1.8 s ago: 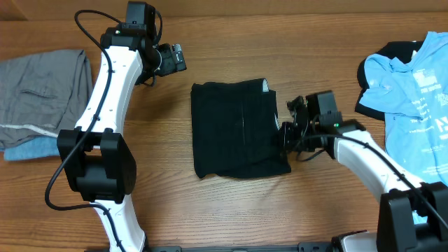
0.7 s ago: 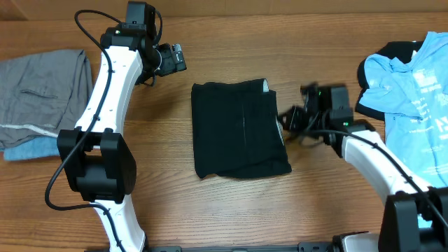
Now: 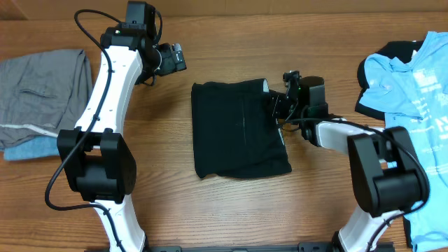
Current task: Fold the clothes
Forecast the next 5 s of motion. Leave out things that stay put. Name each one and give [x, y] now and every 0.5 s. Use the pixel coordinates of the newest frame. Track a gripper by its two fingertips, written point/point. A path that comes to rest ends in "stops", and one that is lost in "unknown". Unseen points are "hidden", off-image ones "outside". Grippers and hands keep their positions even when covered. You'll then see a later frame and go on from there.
black folded shorts: [239, 130] [239, 130] [239, 130] [239, 130] [239, 130] [239, 130] [239, 129] [249, 113] [251, 109] [252, 109] [255, 113]
robot's right gripper: [263, 100]/[263, 100] [254, 82]/[254, 82] [252, 138]/[252, 138] [253, 147]/[253, 147] [231, 114]/[231, 114] [253, 156]/[253, 156] [262, 159]/[262, 159] [286, 101]/[286, 101] [238, 89]/[239, 89] [235, 121]/[235, 121] [285, 144]/[285, 144]

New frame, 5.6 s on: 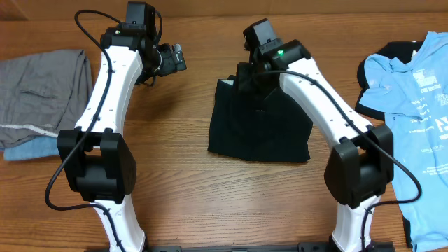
black folded shorts: [260, 120] [259, 121] [269, 141] [272, 146] [272, 146] [272, 146] [272, 146] [272, 146] [287, 160] stops
robot's left gripper: [150, 76]/[181, 65] [150, 76]/[181, 65] [150, 76]/[181, 65] [150, 76]/[181, 65] [150, 72]/[181, 61] [202, 75]/[226, 80] [223, 115]/[239, 121] [235, 124]/[248, 134] [256, 139]/[265, 145] [259, 137]/[278, 147] [269, 140]/[274, 143]
robot's right gripper: [245, 87]/[245, 87] [231, 109]/[231, 109] [252, 171]/[252, 171] [243, 134]/[265, 129] [329, 131]/[343, 136] [304, 164]/[304, 164] [303, 163]/[303, 163] [303, 163]/[303, 163] [303, 163]/[303, 163] [302, 163]/[302, 163] [297, 163]/[297, 163]

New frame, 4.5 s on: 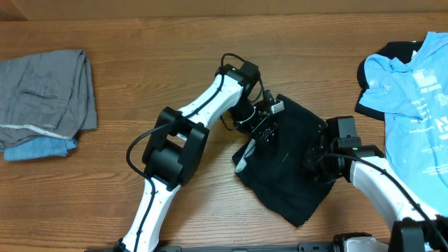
black folded shorts: [288, 160] [290, 161] [288, 157] [253, 107] [207, 84] [136, 60] [80, 51] [45, 63] [49, 79] [51, 87] [51, 87]
robot's left gripper: [259, 137]/[278, 147] [269, 140]/[274, 143] [270, 142]/[270, 142] [232, 80]/[233, 80] [185, 69]/[185, 68] [119, 41]/[120, 41] [55, 36]/[56, 36] [10, 67]/[11, 67] [24, 98]/[25, 97] [21, 130]/[38, 107] outside
robot's right gripper: [302, 163]/[302, 163] [297, 163]/[297, 163] [304, 139]/[305, 140] [332, 133]/[365, 151] [327, 134]/[359, 152] stops

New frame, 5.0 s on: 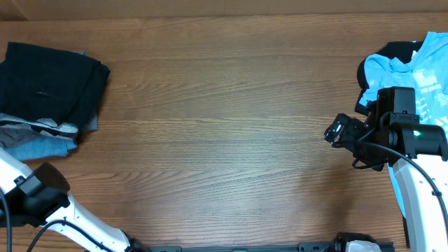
robot's left gripper: outside [14, 81]/[14, 81] [40, 122]/[40, 122] [22, 94]/[22, 93] [84, 92]/[84, 92] [86, 92]/[86, 92] [13, 107]/[13, 107] [23, 132]/[23, 132] [54, 74]/[76, 47] [167, 61]/[199, 49] [190, 65]/[224, 57]

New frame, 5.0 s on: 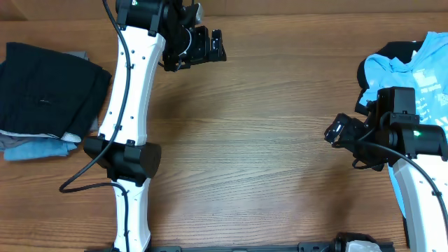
robot's left gripper: [190, 65]/[224, 57] [190, 65]/[224, 57] [190, 65]/[224, 57] [190, 65]/[224, 57] [190, 65]/[224, 57] [190, 65]/[224, 57] [190, 65]/[224, 57] [190, 65]/[224, 57] [190, 65]/[224, 57] [148, 61]/[194, 62] [33, 202]/[95, 236]
robot's right gripper: [325, 134]/[357, 152] [326, 134]/[357, 152] [333, 161]/[373, 164] [343, 179]/[380, 176] [330, 139]/[363, 131] [321, 138]/[352, 135] [317, 142]/[347, 142] stops

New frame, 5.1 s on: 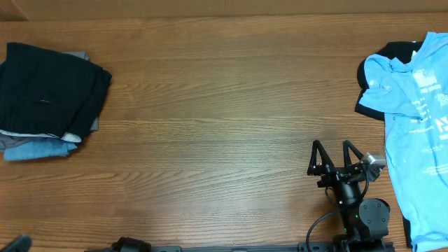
robot's left gripper: [31, 225]/outside [91, 217]/[141, 231] [129, 150]/[170, 159] [136, 130]/[175, 140] [133, 141]/[169, 143] [125, 149]/[160, 148] stops

